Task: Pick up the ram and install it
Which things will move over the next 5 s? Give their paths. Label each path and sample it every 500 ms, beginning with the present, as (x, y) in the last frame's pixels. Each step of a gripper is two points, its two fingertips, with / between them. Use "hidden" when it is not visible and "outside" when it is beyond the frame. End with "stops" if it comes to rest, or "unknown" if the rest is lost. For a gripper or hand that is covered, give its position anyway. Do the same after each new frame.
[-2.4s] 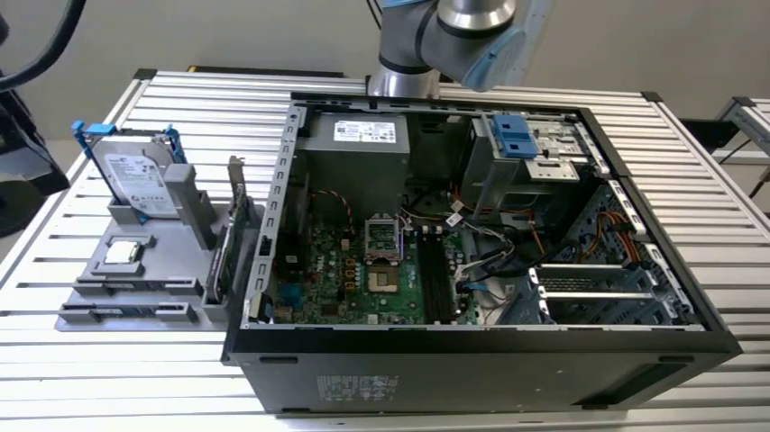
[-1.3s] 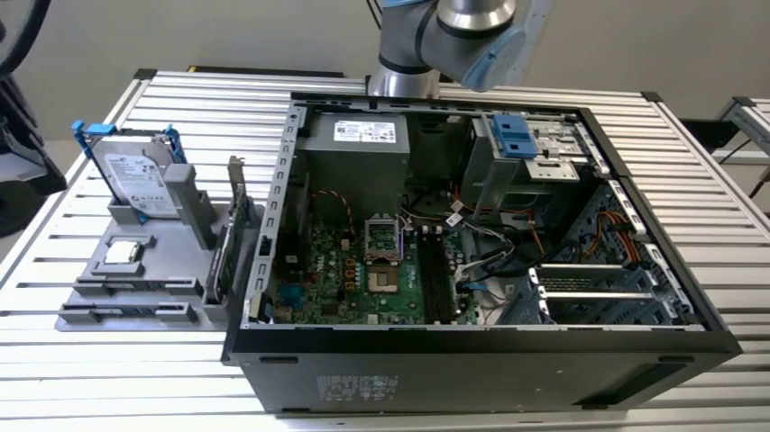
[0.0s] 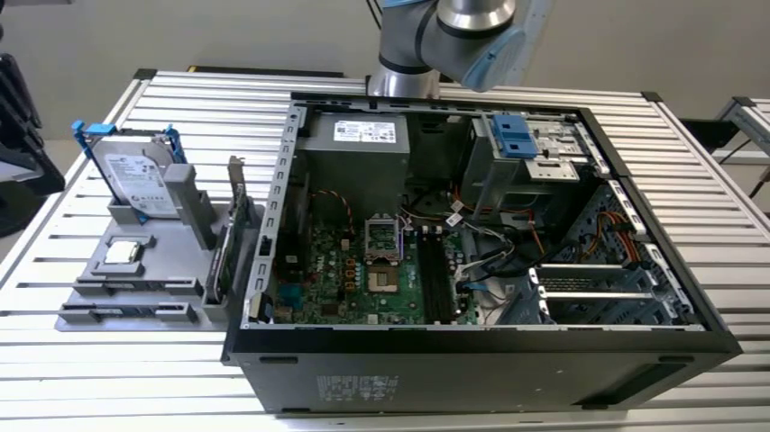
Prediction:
gripper: (53, 189)/(53, 189) (53, 189)/(53, 189) (53, 189)/(53, 189) (53, 189)/(53, 189) (53, 189)/(53, 189) (53, 190)/(53, 190) (53, 190)/(53, 190) (53, 190)/(53, 190) (27, 208)/(64, 161) (14, 218)/(70, 146) (13, 218)/(71, 146)

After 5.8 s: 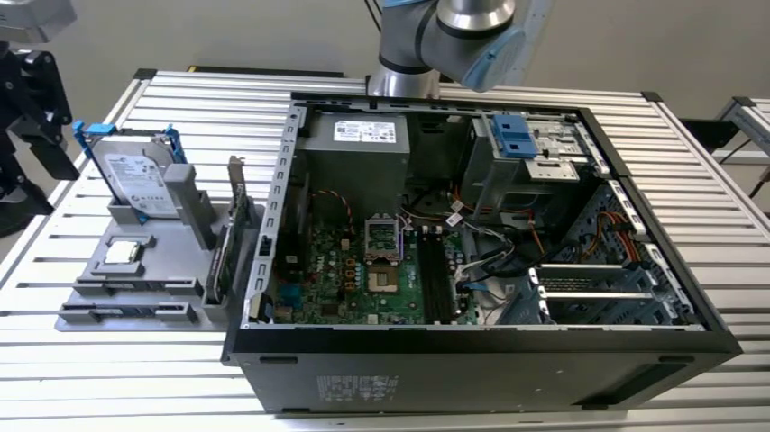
gripper: (18, 224)/(74, 152) (23, 230)/(78, 158) (26, 237)/(80, 167) (30, 244)/(84, 174) (35, 249)/(88, 179) (40, 254)/(92, 184) (45, 259)/(95, 189) (49, 264)/(99, 195) (54, 268)/(102, 200) (58, 273)/(105, 205) (63, 278)/(109, 210)

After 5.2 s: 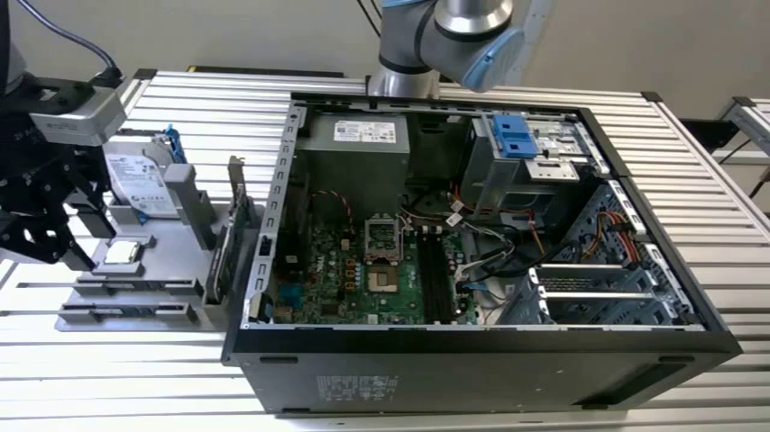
gripper: (65, 280)/(110, 212) (70, 283)/(114, 215) (73, 285)/(115, 218) (77, 288)/(117, 221) (81, 292)/(120, 225) (83, 294)/(121, 227) (85, 296)/(123, 230) (88, 299)/(125, 232) (90, 301)/(127, 235) (94, 305)/(129, 239) (96, 307)/(131, 242)

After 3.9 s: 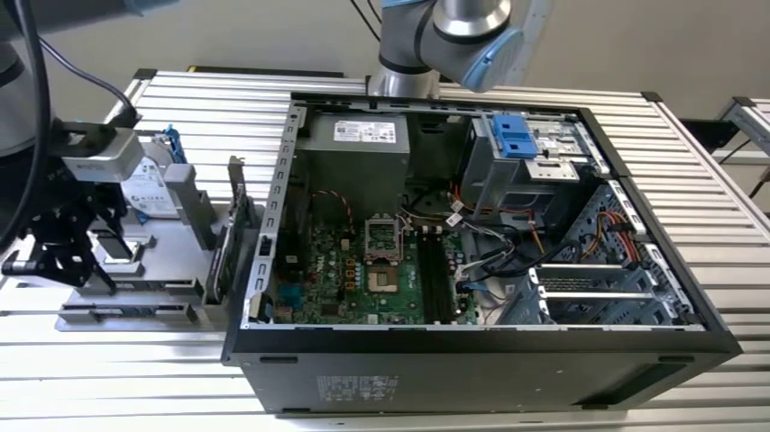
gripper: (90, 301)/(126, 235) (93, 304)/(129, 238) (96, 307)/(131, 241) (98, 309)/(132, 244) (100, 311)/(132, 246) (100, 313)/(130, 248) (101, 315)/(131, 251) (102, 319)/(131, 254) (101, 323)/(131, 258) (103, 327)/(132, 262) (105, 329)/(133, 263)

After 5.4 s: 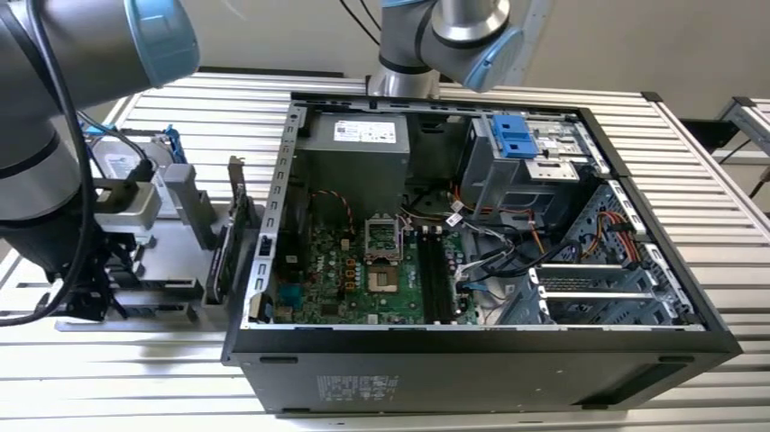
gripper: (106, 332)/(134, 266) (107, 335)/(135, 269) (109, 337)/(136, 272) (111, 339)/(137, 274) (111, 339)/(138, 275) (112, 340)/(138, 275) (112, 340)/(138, 275) (112, 340)/(138, 275) (131, 311)/(131, 311) stops

